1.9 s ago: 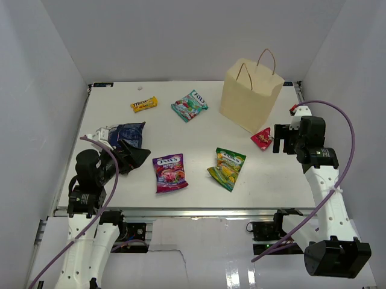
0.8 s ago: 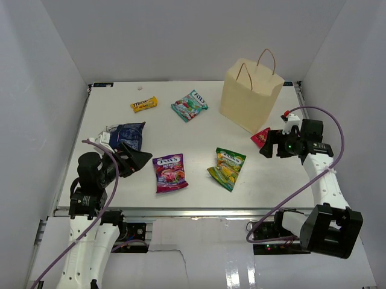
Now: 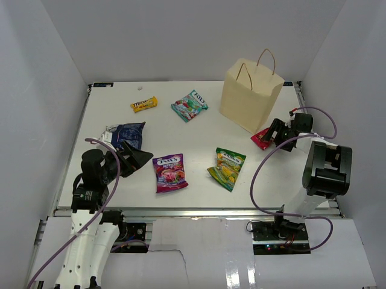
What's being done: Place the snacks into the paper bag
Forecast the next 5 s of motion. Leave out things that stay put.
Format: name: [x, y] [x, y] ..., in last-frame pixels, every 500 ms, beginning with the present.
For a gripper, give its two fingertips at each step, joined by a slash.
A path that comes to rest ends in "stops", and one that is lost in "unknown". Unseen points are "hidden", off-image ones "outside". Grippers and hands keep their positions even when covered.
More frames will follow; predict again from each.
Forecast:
small red snack packet: [262, 138] [262, 138] [276, 127] [281, 108] [269, 78] hidden hidden hidden hidden hidden hidden
robot's left gripper: [140, 161]/[152, 154] [140, 162]/[152, 154] [141, 163]/[152, 155] [143, 165]/[154, 157] [144, 165]/[154, 156] [141, 149]/[152, 139] [155, 162]/[170, 155] [125, 175]/[134, 160] [117, 179]/[118, 165] [117, 175]/[118, 166] [116, 168]/[116, 168]
robot's right gripper: [263, 139]/[277, 146] [266, 135]/[273, 139] [274, 136]/[274, 136] [297, 93]/[298, 93] [271, 68]/[272, 68] [256, 81]/[270, 73] [255, 140]/[266, 126] [240, 164]/[248, 150] [237, 161]/[245, 146] [236, 162]/[243, 147] [233, 164]/[239, 148]

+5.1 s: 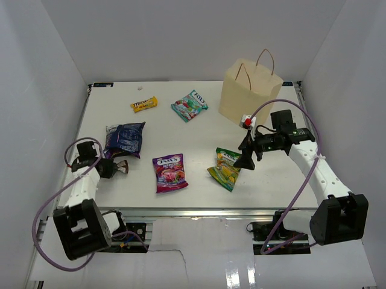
brown snack bar: [115, 166] [133, 165] [159, 162] [180, 161] [193, 162] [202, 163] [213, 130] [258, 48] hidden hidden hidden
robot's left gripper: [116, 168]/[116, 168] [133, 168]/[133, 168] [154, 161]/[154, 161] [189, 163]/[189, 163] [199, 165]/[199, 165] [201, 165]/[201, 165] [185, 165]/[194, 166] [165, 171]/[178, 169] [162, 166]/[178, 162] [156, 138]/[173, 130] [143, 120]/[149, 104]
robot's right gripper: [233, 165]/[237, 149] [213, 168]/[213, 153] [185, 151]/[192, 144] [188, 156]/[196, 149] [193, 160]/[196, 154] [194, 156]/[194, 155] [204, 127]/[205, 125] [258, 34]/[261, 32] [249, 68]/[263, 59] [257, 98]/[269, 82] [247, 144]/[254, 130]

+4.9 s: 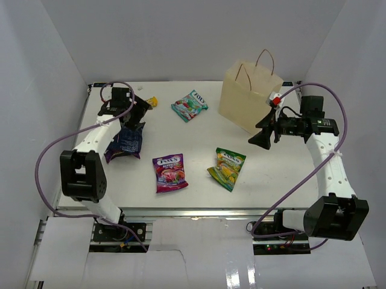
yellow M&M's packet: [144, 104] [144, 104] [144, 104] [144, 103] [157, 106] [182, 137] [194, 164] [200, 172] [202, 172] [215, 131] [240, 80]
robot's left gripper: [142, 123]/[151, 108] [144, 110]/[146, 93] [141, 116]/[142, 102] [141, 107]/[140, 104] [144, 100]/[145, 99] [181, 138]/[182, 138] [191, 167]/[191, 167] [196, 171]/[196, 170] [198, 171]/[199, 171] [189, 169]/[195, 171] [170, 178]/[180, 176]
robot's right gripper: [248, 140]/[255, 126] [246, 148]/[252, 134] [246, 148]/[252, 135] [246, 149]/[253, 136] [239, 152]/[244, 138] [211, 143]/[217, 135] [199, 155]/[202, 148] [195, 163]/[197, 157] [194, 163]/[194, 162] [200, 146]/[200, 145] [247, 51]/[247, 50]

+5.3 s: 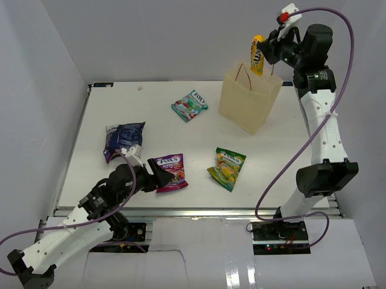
green and yellow Fox's candy bag: [227, 168] [227, 168] [227, 168] [227, 168] [227, 168] [227, 168] [224, 168] [221, 162] [220, 133] [249, 56] [271, 45]
robot's right gripper: [258, 44]/[259, 43] [253, 67]/[265, 59] [242, 140]/[246, 120] [225, 166]/[235, 153] [220, 160]/[229, 147] [223, 164]/[227, 152] [223, 162]/[223, 160] [223, 154]/[223, 154] [221, 128]/[221, 128] [262, 42]/[262, 41] [283, 35]/[283, 35]

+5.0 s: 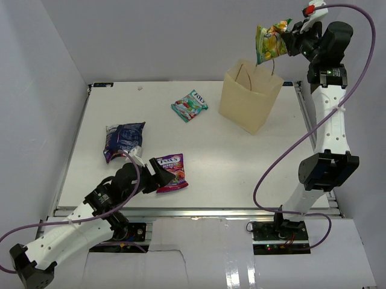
green and yellow Fox's candy bag: [272, 42] [260, 76] hidden hidden hidden hidden hidden hidden hidden hidden hidden
purple Fox's berries candy bag: [170, 173] [170, 173] [170, 173] [170, 173] [170, 172] [170, 173] [180, 168] [188, 166] [196, 149] [224, 87] [266, 39]
robot's left gripper: [160, 181]/[174, 175] [161, 182]/[175, 176] [158, 183]/[173, 176] [151, 185]/[170, 180] [156, 179]/[172, 175] [165, 179]/[168, 178] [176, 174]/[178, 174] [184, 174]/[186, 174] [182, 170]/[190, 170] [159, 164]/[172, 162] [154, 171]/[167, 167]
robot's right gripper: [283, 34]/[283, 34] [269, 69]/[270, 69] [257, 76]/[271, 66] [242, 152]/[247, 140] [237, 164]/[240, 154] [227, 170]/[229, 160] [201, 165]/[208, 163] [191, 163]/[197, 163] [192, 158]/[192, 158] [216, 96]/[217, 94] [270, 39]/[272, 38]

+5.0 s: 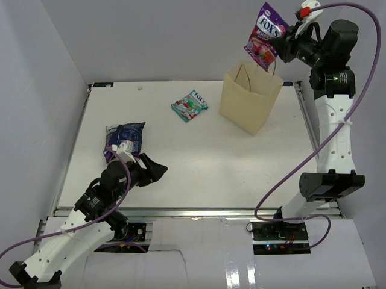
purple Fox's berries candy bag: [267, 37] [262, 58] [251, 98] hidden hidden hidden hidden hidden hidden hidden hidden
teal Fox's candy bag: [190, 106] [190, 106] [190, 106] [190, 106] [190, 106] [190, 106] [191, 106] [192, 109] [186, 141] [182, 164] [182, 166]
robot's left gripper: [154, 170]/[167, 167] [154, 171]/[167, 167] [156, 171]/[168, 167] [161, 160]/[176, 151] [168, 120]/[180, 109] [176, 113]/[186, 103] [181, 113]/[187, 107] [184, 115]/[185, 115] [180, 141]/[181, 141] [178, 162]/[178, 161] [179, 166]/[179, 166]
robot's right gripper: [269, 40]/[271, 39] [266, 59]/[267, 58] [257, 71]/[271, 62] [244, 102]/[252, 84] [239, 148]/[245, 134] [238, 156]/[243, 144] [237, 155]/[243, 144] [235, 159]/[240, 147] [222, 171]/[219, 151] [196, 179]/[199, 158] [185, 184]/[195, 168]

